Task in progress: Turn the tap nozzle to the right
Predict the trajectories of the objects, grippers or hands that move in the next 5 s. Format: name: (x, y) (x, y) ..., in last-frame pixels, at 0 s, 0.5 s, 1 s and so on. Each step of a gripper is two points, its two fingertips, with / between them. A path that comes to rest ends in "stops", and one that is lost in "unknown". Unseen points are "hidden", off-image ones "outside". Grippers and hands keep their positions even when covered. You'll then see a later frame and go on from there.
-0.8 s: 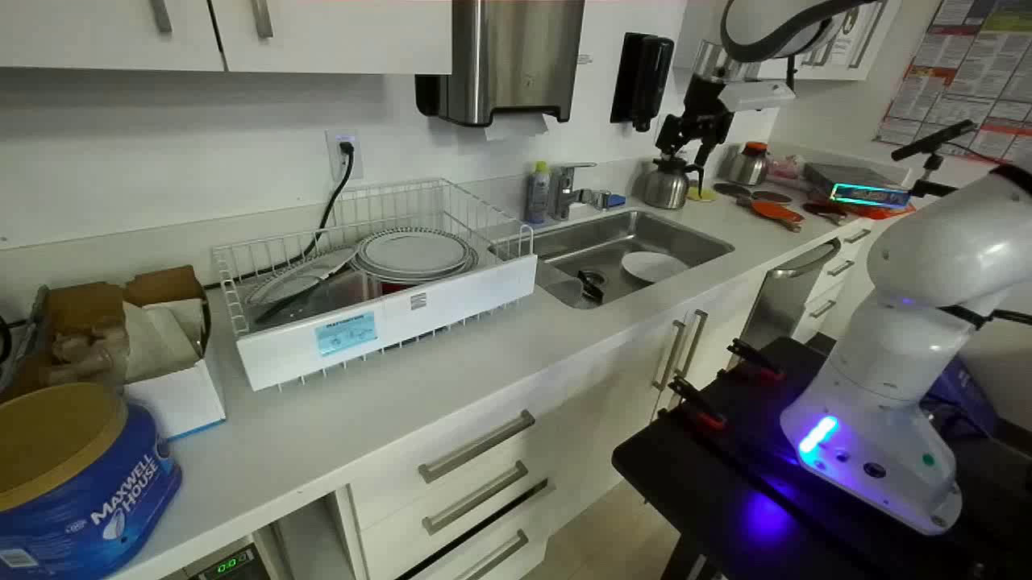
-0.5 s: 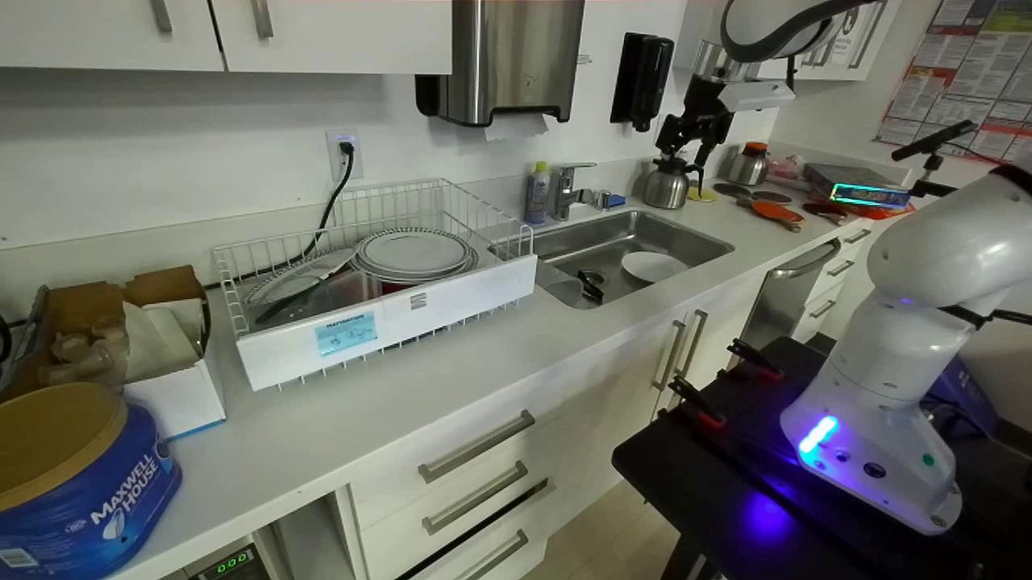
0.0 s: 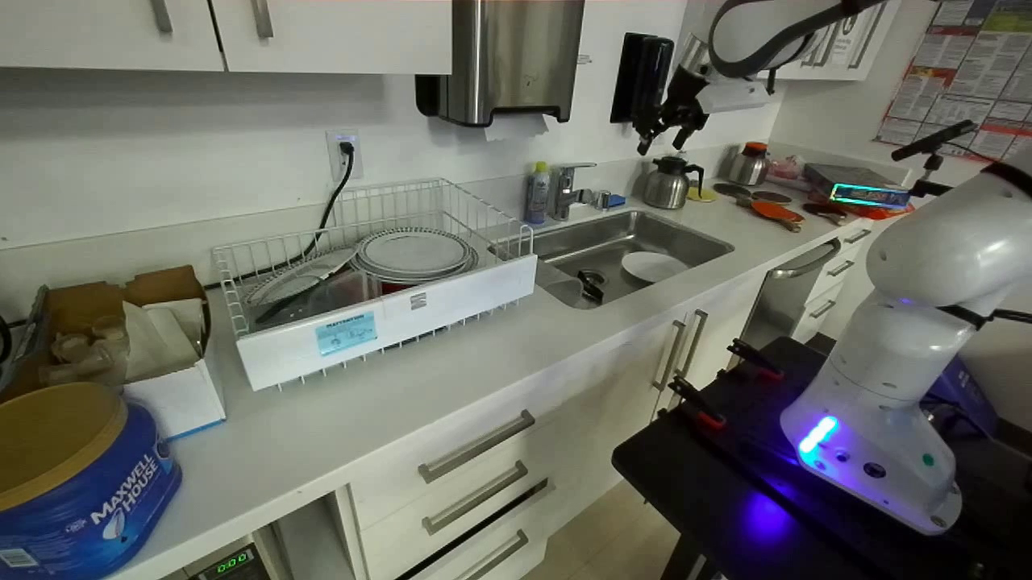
gripper: (675, 147)/(643, 153) (641, 154)/(610, 161) (613, 170)/(584, 176) (611, 173)/(582, 179) (589, 177)/(576, 180) (568, 186)/(568, 186) (567, 192)/(567, 192) (576, 195)/(576, 196) (596, 194)/(595, 194) (623, 190)/(622, 191) (632, 190)/(632, 190)

